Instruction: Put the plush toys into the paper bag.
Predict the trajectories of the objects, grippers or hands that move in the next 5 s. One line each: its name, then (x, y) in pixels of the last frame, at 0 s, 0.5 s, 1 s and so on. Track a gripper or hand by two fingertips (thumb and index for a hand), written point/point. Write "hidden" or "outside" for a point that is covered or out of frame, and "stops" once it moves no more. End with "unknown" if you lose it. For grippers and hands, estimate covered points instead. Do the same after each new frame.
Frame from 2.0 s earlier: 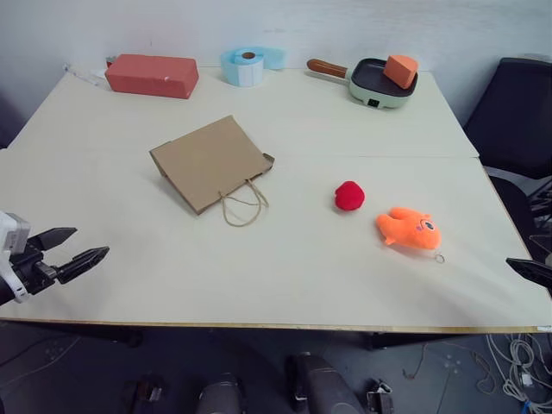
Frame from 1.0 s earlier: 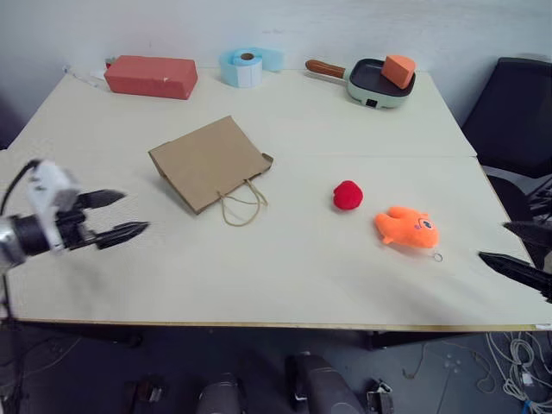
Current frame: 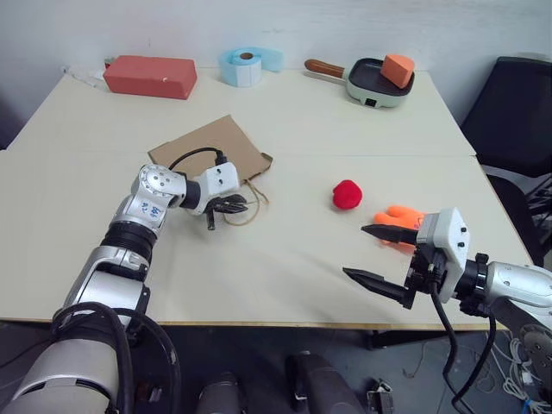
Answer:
brown paper bag: (210, 164) (222, 186) (229, 201) (233, 215) (233, 223) (231, 218) (221, 222) (217, 217) (223, 222) (235, 216) (233, 219)
orange plush toy: (408, 229) (402, 225) (397, 223) (392, 221) (389, 220) (386, 219) (386, 219) (386, 219) (386, 219) (402, 225) (400, 224)
red plush ball: (348, 195) (342, 193) (338, 192) (334, 191) (330, 191) (327, 191) (327, 191) (327, 191) (327, 191) (341, 193) (341, 193)
left gripper: (248, 208)/(247, 201) (248, 186)/(242, 180) (254, 181)/(247, 177) (261, 179)/(257, 176) (266, 170)/(261, 166) (271, 191)/(267, 188) (258, 175)/(254, 171) (244, 131)/(240, 128) (248, 157)/(243, 154) (243, 165)/(239, 161) (248, 166)/(243, 163)
right gripper: (342, 269)/(361, 228) (312, 239)/(325, 214) (271, 223)/(277, 214) (236, 232)/(240, 227) (229, 239)/(241, 209) (217, 239)/(221, 226) (205, 235)/(210, 223) (195, 233)/(205, 216) (239, 235)/(243, 229) (361, 247)/(379, 238) (402, 247)/(409, 246)

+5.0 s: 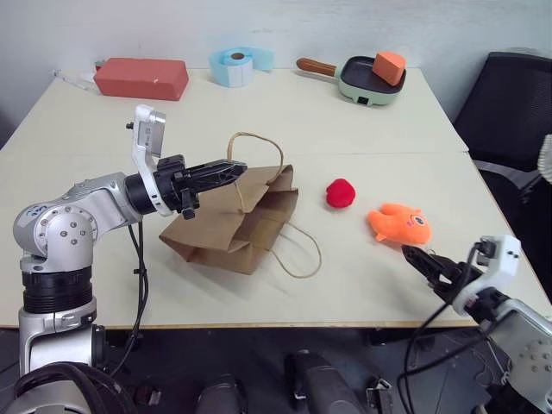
brown paper bag: (233, 219) (231, 219) (229, 217) (224, 216) (217, 216) (212, 217) (214, 221) (211, 221) (210, 221) stops
orange plush toy: (400, 224) (394, 216) (341, 207) (283, 213) (255, 218) (235, 220) (236, 221) (232, 221) (231, 221) stops
red plush ball: (341, 193) (341, 193) hidden (337, 191) (335, 191) (334, 191) (334, 191) (334, 191) (334, 191) (333, 188) (265, 187)
left gripper: (248, 166)/(243, 163) (246, 169)/(241, 166) (247, 164)/(243, 160) (253, 162)/(248, 159) (256, 168)/(252, 164) (256, 169)/(251, 166) (240, 161)/(235, 158) (229, 157)/(224, 153) (229, 154)/(224, 150) (212, 149)/(208, 146) (213, 149)/(209, 146)
right gripper: (402, 247)/(409, 246) (386, 211)/(394, 220) (336, 205)/(343, 213) (278, 213)/(283, 217) (245, 217)/(250, 220) (232, 220)/(239, 220) (277, 231)/(294, 215) (367, 238)/(398, 229) (332, 195)/(357, 187) (323, 195)/(342, 183) (257, 200)/(267, 185)
human hand: outside outside (550, 246)/(550, 263) (550, 237)/(550, 253) (550, 231)/(550, 248) (550, 225)/(550, 242) (550, 226)/(550, 242) (550, 225)/(548, 237) (537, 223)/(533, 232) (526, 228)/(522, 235) (529, 228)/(526, 238)

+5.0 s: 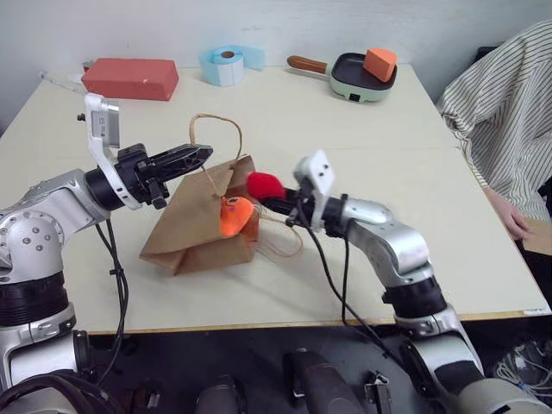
brown paper bag: (206, 219) (199, 216) (208, 220) (216, 220) (240, 209) (264, 198) (274, 194) (277, 196) (280, 198) (286, 202) (298, 210)
orange plush toy: (228, 218) (228, 223) (234, 219) (236, 219) (259, 204) (281, 188) (289, 177) (290, 181) (291, 185) (292, 186) hidden
red plush ball: (265, 187) hidden hidden hidden hidden hidden (271, 190) (271, 193) (272, 196) (272, 198) hidden
left gripper: (213, 149)/(209, 146) (235, 150)/(231, 147) (234, 149)/(229, 146) (234, 151)/(229, 148) (236, 135)/(231, 132) (237, 120)/(232, 116) (249, 118)/(244, 115) (252, 163)/(241, 150) (255, 208)/(238, 186) (263, 226)/(242, 202) (271, 221)/(254, 205)
right gripper: (257, 200)/(267, 185) (205, 205)/(210, 191) (222, 220)/(233, 188) (309, 250)/(328, 234) (324, 205)/(338, 194) (340, 161)/(348, 154) (336, 145)/(342, 141) (327, 185)/(332, 180) (318, 225)/(321, 218) (310, 233)/(314, 228) (336, 244)/(341, 234)
human hand: (529, 228)/(526, 238) (549, 206)/(539, 213) (550, 216)/(535, 225) (550, 216)/(537, 223) outside outside outside outside (535, 217)/(535, 229) (522, 210)/(523, 222) (519, 210)/(522, 224)

